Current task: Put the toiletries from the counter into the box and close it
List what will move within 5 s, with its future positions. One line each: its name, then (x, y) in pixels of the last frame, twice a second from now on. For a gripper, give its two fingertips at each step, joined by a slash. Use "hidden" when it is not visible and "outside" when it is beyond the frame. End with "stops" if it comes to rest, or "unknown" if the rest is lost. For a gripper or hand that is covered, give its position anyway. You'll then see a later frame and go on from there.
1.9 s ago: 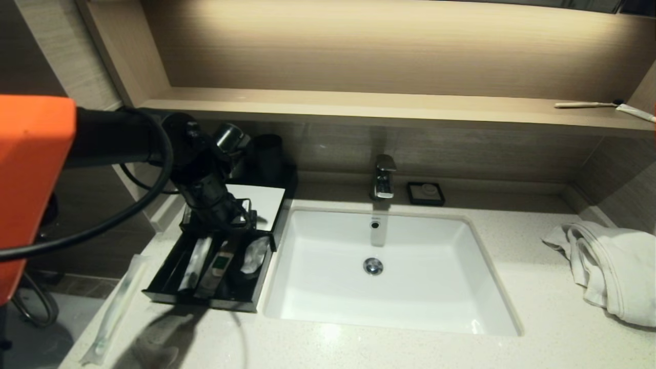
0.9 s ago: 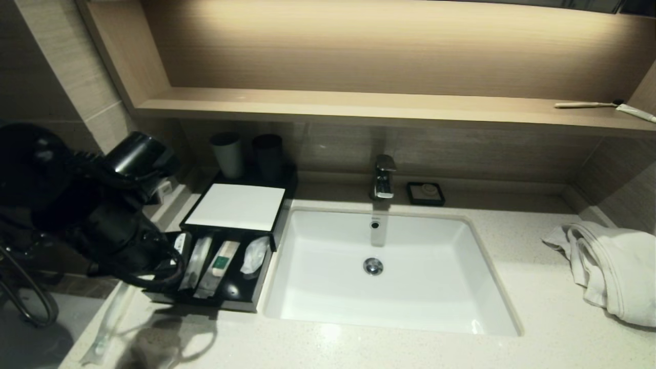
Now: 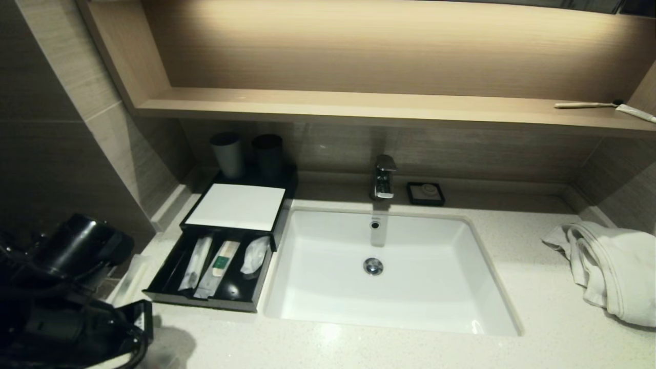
small clear-wrapped toiletry packet: (156, 355) (156, 355) (156, 355) (156, 355) (156, 355) (156, 355) (156, 355) (154, 355) (148, 349) (152, 307) (180, 277)
robot's left gripper: (135, 344)/(137, 343) (134, 362)/(136, 361) (123, 364)/(152, 349) outside/(171, 345) outside/(182, 340) outside/(187, 341) outside/(171, 349) (153, 359)/(155, 358) (147, 351)/(148, 350) (147, 303)/(149, 302) (176, 261)/(178, 260)

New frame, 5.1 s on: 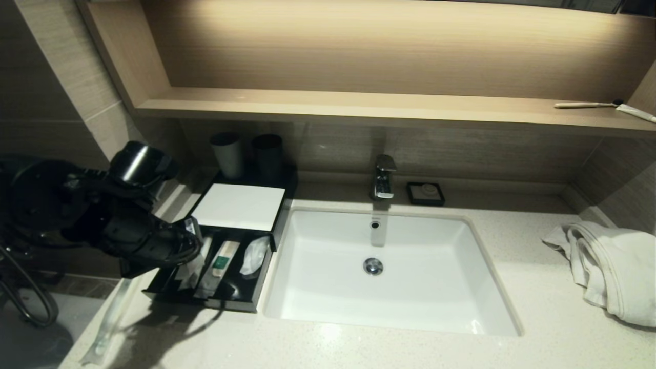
small clear-wrapped toiletry packet: (190, 270) (207, 266) (218, 261) (223, 258) (227, 255) (227, 254) (230, 250) (232, 247) stops
robot's left gripper: (187, 259)/(188, 259) (210, 262)/(211, 262) (217, 261)/(218, 260) (225, 255)/(226, 255) (232, 252)/(233, 252) (232, 256)/(233, 255) (234, 250)/(235, 250) (236, 248)/(238, 248) (226, 248)/(243, 246) (210, 247)/(248, 243) (190, 249)/(239, 243)

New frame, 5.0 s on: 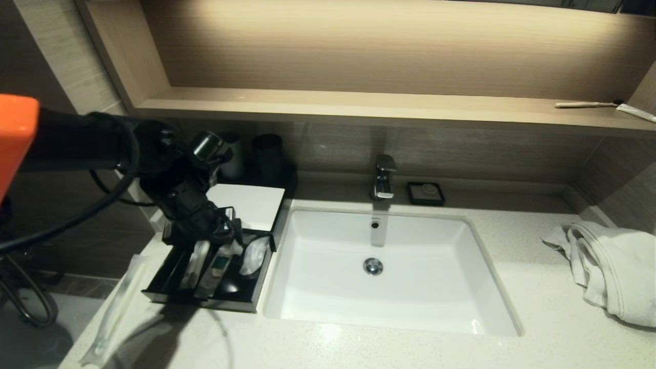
robot's left gripper: (190, 249)/(239, 243) (170, 261)/(191, 258) (123, 303)/(125, 303) (71, 343)/(73, 342) (49, 366)/(51, 365) outside (62, 368)/(64, 368) (65, 368)/(67, 368) (63, 367)/(88, 363) (55, 358)/(106, 351) (59, 350)/(116, 342)

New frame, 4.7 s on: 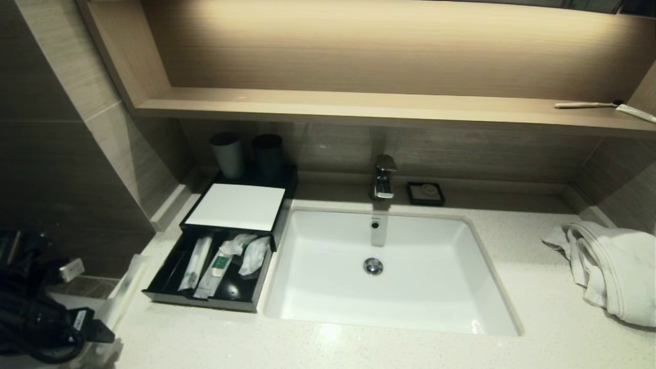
robot's left gripper: (57, 351)/(111, 344) (61, 349)/(120, 341) (63, 346)/(123, 338) (67, 341)/(127, 334) (72, 344)/(131, 338) (72, 343)/(131, 337) (74, 345)/(133, 339) (77, 347)/(134, 341) (89, 345)/(124, 341) (105, 342)/(107, 342) (104, 335)/(105, 335)

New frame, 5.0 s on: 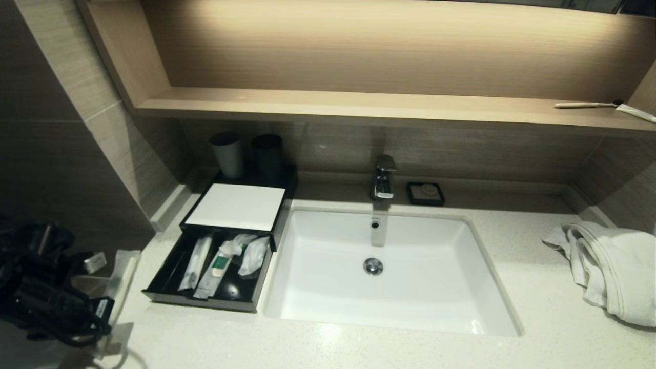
long wrapped toothbrush: (113, 304) (129, 282) (144, 260) (156, 268) (167, 276) (178, 273) (187, 269) (194, 265) (198, 261) (202, 258) (204, 256)
robot's left gripper: (104, 335)/(105, 335) (102, 309)/(104, 309) (128, 288)/(130, 289) (141, 293)/(142, 293) (149, 303)/(151, 303) (164, 296)/(165, 296) (175, 292)/(177, 292) (183, 288)/(184, 288) (188, 282)/(190, 282) (194, 275)/(196, 275) (201, 266)/(202, 265)

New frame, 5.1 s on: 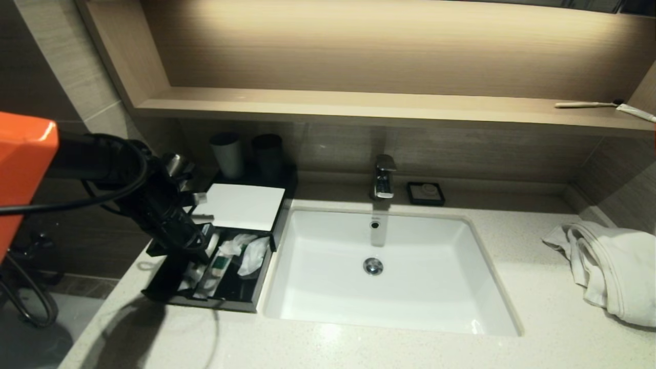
robot's left gripper: (202, 265)/(203, 265) (202, 264)/(204, 264) (198, 264)/(206, 263) (187, 261)/(219, 259) (184, 252)/(218, 249) (198, 242)/(199, 242) (175, 265)/(177, 265) (168, 294)/(170, 294) (167, 315)/(168, 315) (169, 323)/(171, 323) (177, 323)/(178, 323)

